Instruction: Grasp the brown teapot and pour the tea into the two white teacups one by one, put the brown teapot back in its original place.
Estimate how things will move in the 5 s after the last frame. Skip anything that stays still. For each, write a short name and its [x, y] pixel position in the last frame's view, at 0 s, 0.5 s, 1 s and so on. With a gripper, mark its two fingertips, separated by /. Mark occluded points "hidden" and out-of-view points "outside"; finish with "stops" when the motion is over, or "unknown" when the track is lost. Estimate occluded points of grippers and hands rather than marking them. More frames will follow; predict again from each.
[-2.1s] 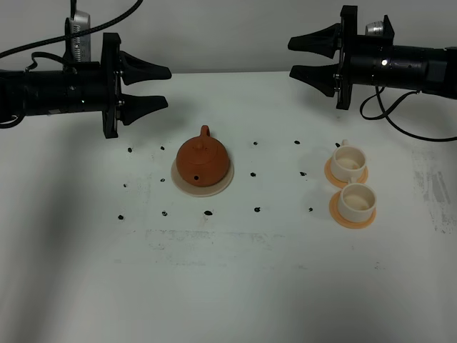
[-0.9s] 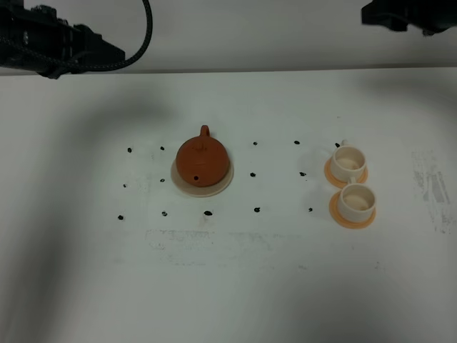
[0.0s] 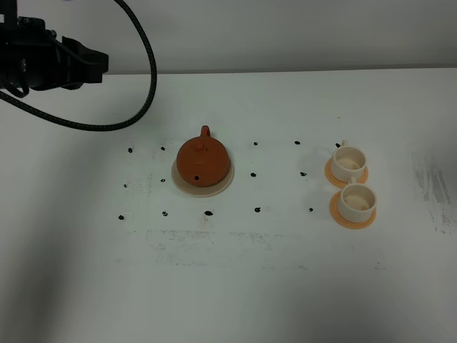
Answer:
left gripper: [109, 61]/[102, 76] [115, 61]/[114, 85] [131, 73]/[130, 91] [139, 44]/[136, 65] [152, 41]/[150, 62] [184, 62]/[178, 79] [211, 76]/[194, 85] [231, 104]/[212, 111] [233, 116]/[211, 124] [231, 122]/[205, 130] [229, 128]/[198, 137]

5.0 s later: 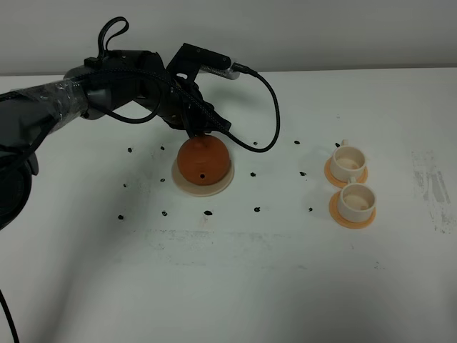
brown teapot: [204, 159] [204, 159] [202, 158] [201, 157] [201, 157] [201, 157] [201, 157] [200, 157] [199, 157] [197, 156] [195, 155]
left gripper: [228, 129]/[198, 137] [224, 129]/[190, 137] [218, 133]/[183, 138] [216, 131]/[180, 136] [215, 127]/[179, 133] [209, 126]/[175, 133] [207, 127]/[173, 133] [204, 128]/[172, 133] [203, 127]/[176, 133] [200, 127]/[175, 136] [197, 125]/[172, 137]

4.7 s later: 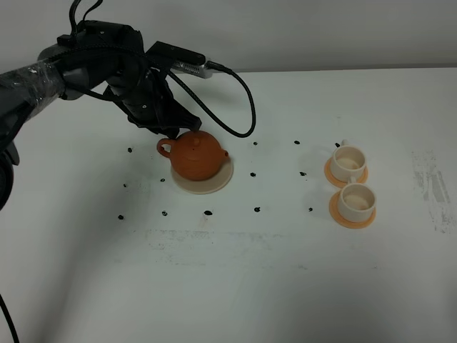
left gripper: [198, 127]/[174, 137] [197, 124]/[171, 137] [196, 121]/[169, 137] [178, 115]/[157, 132] [149, 109]/[136, 131] [121, 104]/[117, 131] [155, 119]/[133, 144] [154, 130]/[140, 143] [156, 139]/[148, 145] [161, 143]/[154, 150] [162, 144]/[156, 151]

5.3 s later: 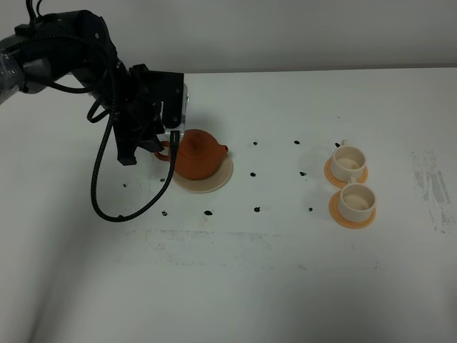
brown teapot: [194, 154] [194, 154] [194, 154] [194, 154] [198, 151] [210, 147] [241, 143] [279, 140] [297, 146] [305, 151] [313, 153]
left gripper: [164, 144]/[158, 152] [169, 149]/[164, 158] [169, 150]/[164, 158] [169, 149]/[165, 155] [171, 146]/[169, 151] [184, 141]/[181, 147] [213, 137]/[210, 142] [249, 132]/[246, 138] [267, 136]/[264, 141] [278, 136]/[275, 142] [287, 135]/[285, 141]

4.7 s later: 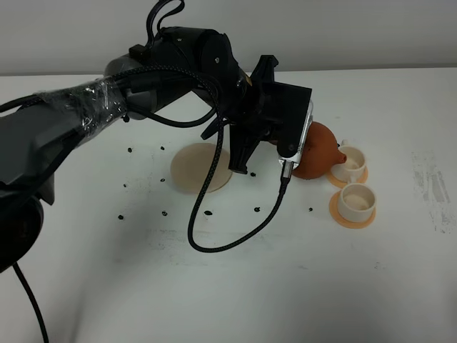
brown teapot: [311, 149] [314, 156] [317, 160] [322, 162] [326, 163] [327, 162] [327, 159] [327, 155] [327, 155] [328, 154] [331, 150]
left gripper: [283, 133]/[281, 139] [290, 136]/[287, 142] [296, 139]/[293, 144] [303, 139]/[300, 145] [309, 139]/[306, 145] [313, 138]/[310, 143] [314, 134]/[311, 139] [315, 130]/[312, 135] [316, 129]/[313, 134] [319, 128]/[316, 133] [323, 124]/[320, 129]

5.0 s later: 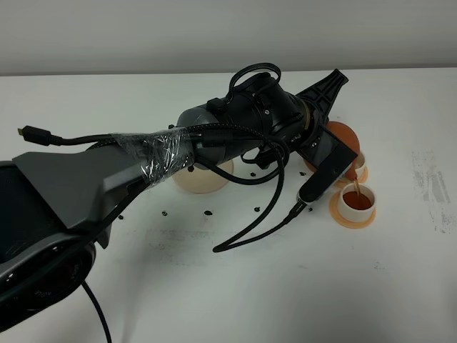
brown teapot: [331, 150] [331, 147] [330, 152] [328, 162] [327, 170] [294, 196] [283, 197] [282, 176] [292, 122] [301, 124] [309, 125]
left gripper: [323, 124]/[320, 129] [324, 121]/[321, 126] [321, 126]/[318, 131] [312, 138]/[309, 143] [301, 153]/[298, 159] [265, 187]/[262, 193] [254, 190]/[251, 195] [254, 170]/[252, 176] [264, 116]/[261, 122] [273, 115]/[271, 121] [282, 114]/[280, 120]

